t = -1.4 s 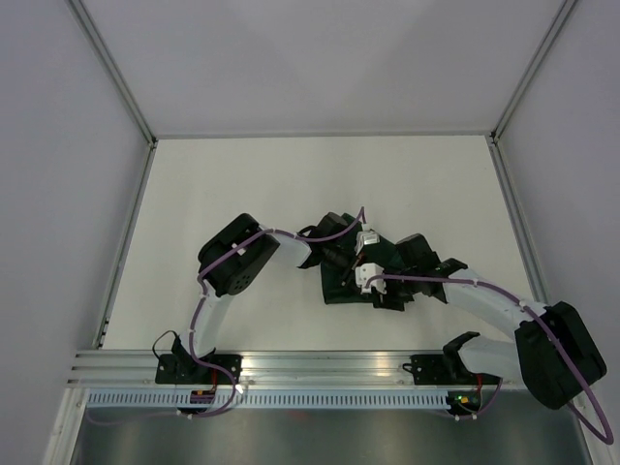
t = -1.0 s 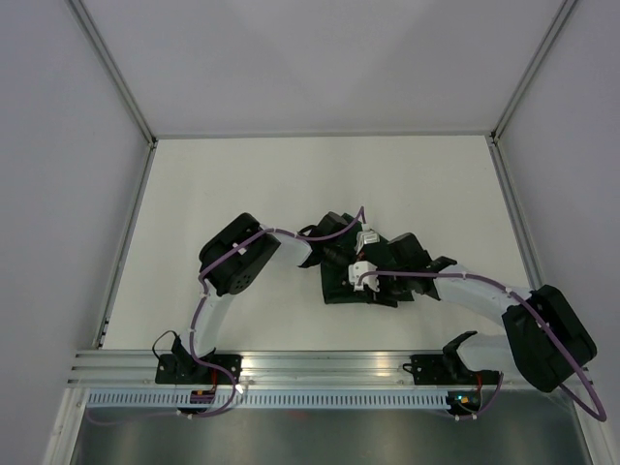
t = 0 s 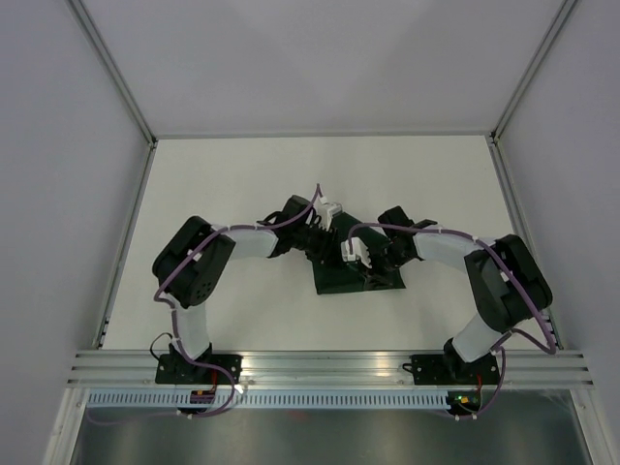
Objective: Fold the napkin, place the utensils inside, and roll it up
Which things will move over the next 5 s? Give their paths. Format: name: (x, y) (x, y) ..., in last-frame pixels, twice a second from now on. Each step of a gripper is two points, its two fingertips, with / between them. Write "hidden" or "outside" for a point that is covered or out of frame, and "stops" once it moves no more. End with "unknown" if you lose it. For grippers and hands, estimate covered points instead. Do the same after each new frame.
dark green napkin: (354, 259) (355, 257) (356, 255) (357, 254) (358, 254) (360, 254) (362, 254) (365, 255) (369, 259) stops
robot's left gripper: (339, 263)/(344, 266) (313, 229)/(321, 234) (343, 265)/(349, 276) (354, 277)/(358, 294) (362, 276)/(365, 290) (368, 286)/(368, 286) (370, 285)/(370, 285) (369, 285)/(369, 285) (372, 288)/(372, 288) stops
robot's right gripper: (364, 287)/(364, 285) (364, 285)/(364, 284) (365, 284)/(365, 284) (366, 287)/(366, 287) (367, 287)/(367, 287) (370, 286)/(370, 286) (371, 280)/(372, 276) (380, 248)/(384, 239) (385, 267)/(389, 250) (381, 303)/(381, 282) (378, 300)/(379, 282)

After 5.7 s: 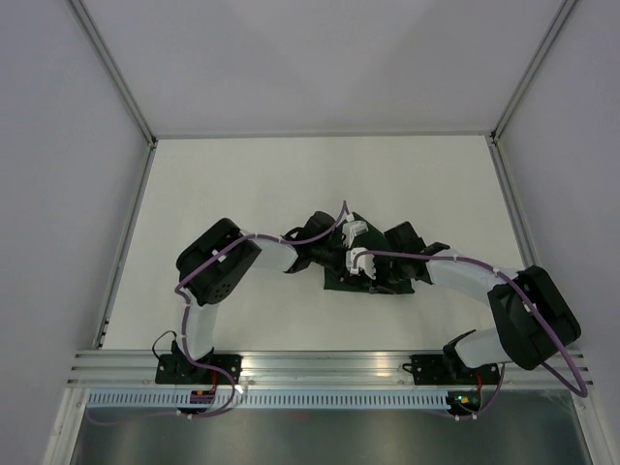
robot's left gripper: (364, 284)/(367, 287) (331, 257)/(336, 259) (295, 200)/(319, 213) (320, 221)/(344, 249) (348, 265)/(355, 297) (359, 265)/(360, 288) (364, 279)/(364, 282) (365, 277)/(365, 280) (365, 277)/(366, 279) (370, 281)/(370, 283) (369, 286)/(370, 288)
robot's right gripper: (370, 290)/(370, 285) (365, 283)/(365, 279) (365, 282)/(365, 279) (362, 281)/(363, 279) (364, 282)/(364, 280) (365, 284)/(366, 283) (368, 283)/(368, 282) (371, 272)/(373, 266) (389, 253)/(394, 243) (385, 283)/(388, 264) (377, 294)/(379, 276)

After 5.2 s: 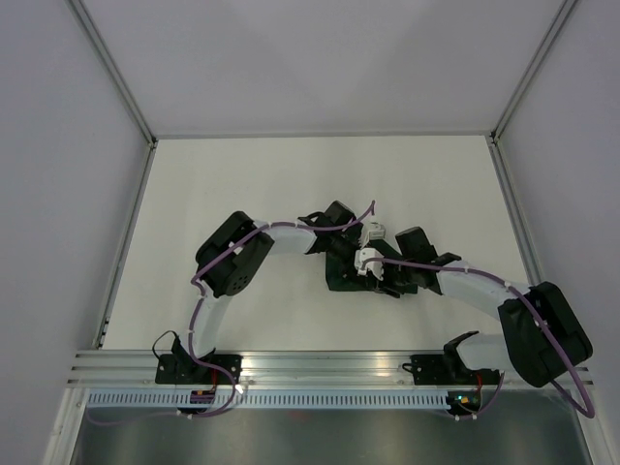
dark green napkin: (366, 264) (360, 255) (357, 249) (360, 246) (361, 248) (362, 249) (363, 251) (365, 253) (366, 255) (362, 259) (359, 265)
robot's left gripper: (369, 287)/(369, 288) (359, 273)/(363, 279) (331, 240)/(340, 246) (323, 225)/(337, 236) (346, 247)/(356, 275) (362, 251)/(363, 277) (368, 262)/(368, 276) (370, 268)/(370, 275) (371, 272)/(371, 277) (367, 276)/(367, 279) (367, 284)/(368, 286)
robot's right gripper: (375, 290)/(376, 277) (368, 277)/(368, 276) (366, 272)/(366, 271) (366, 267)/(366, 266) (367, 270)/(367, 270) (368, 272)/(368, 271) (369, 273)/(369, 273) (372, 274)/(372, 273) (376, 271)/(377, 265) (399, 251)/(403, 243) (379, 286)/(382, 265)

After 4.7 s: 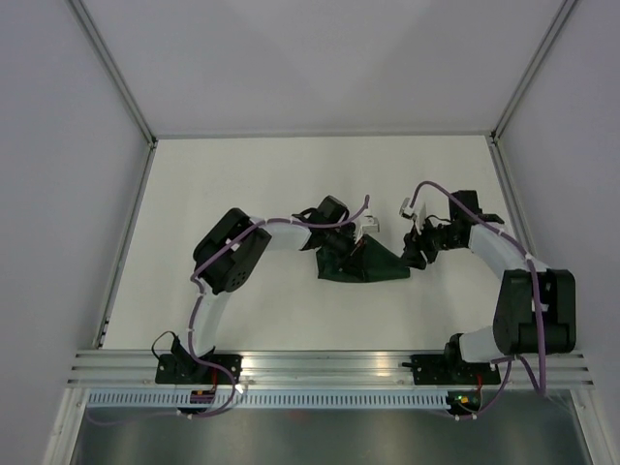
robot's left gripper: (366, 278)/(367, 280) (367, 287)/(367, 288) (366, 288)/(367, 289) (363, 284)/(366, 286) (338, 248)/(345, 252) (307, 210)/(320, 216) (335, 235)/(348, 254) (352, 258)/(356, 284) (357, 266)/(358, 277) (361, 273)/(361, 273) (366, 275)/(366, 275)
robot's right gripper: (398, 262)/(403, 249) (375, 289)/(377, 268) (370, 292)/(371, 273) (369, 285)/(369, 281) (368, 280)/(368, 277) (366, 275)/(366, 274) (364, 275)/(365, 274) (364, 276)/(365, 275) (364, 276)/(365, 275) (367, 276)/(368, 274) (381, 245)/(387, 238)

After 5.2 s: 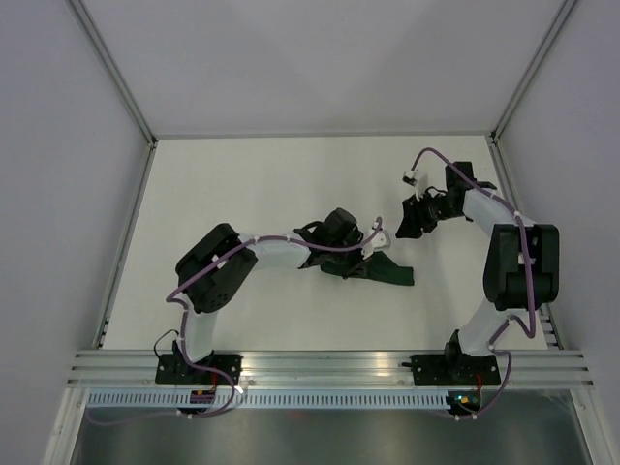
dark green napkin: (367, 266) (368, 265) (364, 268) (362, 271) (358, 268) (355, 264) (353, 258) (353, 256) (355, 259) (358, 261) (362, 265)
robot's left gripper: (367, 275)/(367, 275) (369, 274)/(369, 274) (366, 280)/(366, 280) (365, 282)/(365, 282) (359, 276)/(363, 278) (345, 251)/(352, 254) (305, 212)/(318, 217) (337, 235)/(350, 252) (347, 254)/(352, 275) (361, 266)/(361, 277) (365, 270)/(365, 271)
robot's right gripper: (396, 235)/(404, 228) (389, 266)/(396, 249) (376, 285)/(380, 262) (371, 290)/(372, 272) (369, 278)/(369, 276) (368, 277)/(368, 275) (364, 268)/(364, 266) (364, 266)/(364, 265) (366, 271)/(367, 270) (368, 272)/(368, 272) (370, 275)/(371, 271)

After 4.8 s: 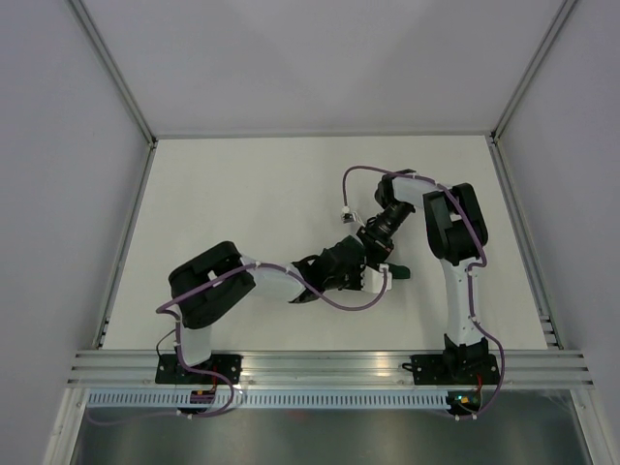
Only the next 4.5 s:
robot's left gripper: (364, 270)/(364, 271) (367, 274)/(367, 274) (369, 274)/(369, 274) (371, 273)/(371, 273) (370, 276)/(370, 276) (365, 277)/(368, 281) (348, 258)/(353, 263) (322, 233)/(330, 238) (298, 219)/(312, 227) (339, 240)/(348, 258)
robot's right gripper: (369, 273)/(370, 271) (374, 267)/(380, 252) (397, 246)/(411, 229) (394, 278)/(403, 253) (378, 292)/(381, 266) (377, 281)/(378, 273) (377, 277)/(377, 274) (372, 274)/(372, 271) (368, 263)/(368, 261) (367, 263)/(367, 261)

